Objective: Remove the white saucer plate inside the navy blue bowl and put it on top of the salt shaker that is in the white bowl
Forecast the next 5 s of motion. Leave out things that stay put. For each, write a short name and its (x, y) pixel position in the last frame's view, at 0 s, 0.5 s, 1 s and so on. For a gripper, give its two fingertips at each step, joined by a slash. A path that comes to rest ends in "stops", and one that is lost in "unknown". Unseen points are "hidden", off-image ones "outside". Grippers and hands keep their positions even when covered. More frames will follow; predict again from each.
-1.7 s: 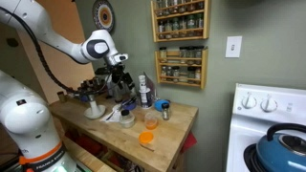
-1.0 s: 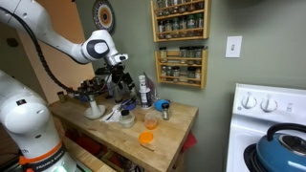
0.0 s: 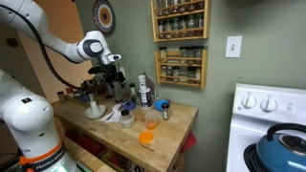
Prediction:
gripper: (124, 88)/(114, 88) (106, 82)/(95, 85) (101, 82)/(90, 84) (94, 85)/(83, 86) (94, 86)/(83, 87) (94, 86)/(83, 87) (94, 85)/(83, 86) (90, 84)/(81, 85) (90, 87)/(81, 88) (85, 92)/(78, 93) (89, 93)/(84, 94)

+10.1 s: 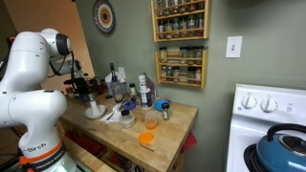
gripper: (86, 98)/(86, 98) (85, 98)/(85, 98) (89, 100)/(89, 100) (89, 100)/(89, 100) (86, 96)/(86, 96) (84, 93)/(84, 93) (89, 97)/(89, 97) (93, 95)/(93, 95) (92, 94)/(92, 94) (93, 97)/(93, 97) (89, 98)/(89, 98)

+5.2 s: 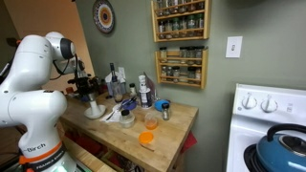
white saucer plate: (86, 96) (86, 96) (86, 96) (86, 96) (86, 96) (85, 96) (84, 95) (82, 89) (84, 82) (87, 79) (90, 78)
gripper: (87, 98)/(87, 98) (87, 98)/(87, 98) (84, 92)/(79, 93) (82, 92)/(75, 93) (84, 95)/(77, 96) (83, 98)/(79, 99) (82, 97)/(81, 97) (76, 90)/(75, 90) (80, 81)/(79, 81) (84, 79)/(84, 79) (85, 78)/(84, 78)

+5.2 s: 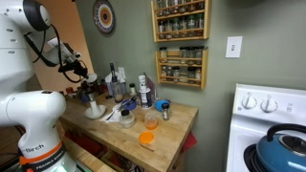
white saucer plate: (91, 78) (92, 83) (94, 85) (88, 80) (87, 82) (88, 84) (89, 86) (88, 87) stops
gripper: (88, 78)/(88, 78) (90, 83)/(89, 83) (92, 85)/(92, 85) (87, 79)/(87, 79) (83, 82)/(83, 82) (85, 84)/(85, 84) (88, 86)/(87, 86) (87, 88)/(87, 88) stops

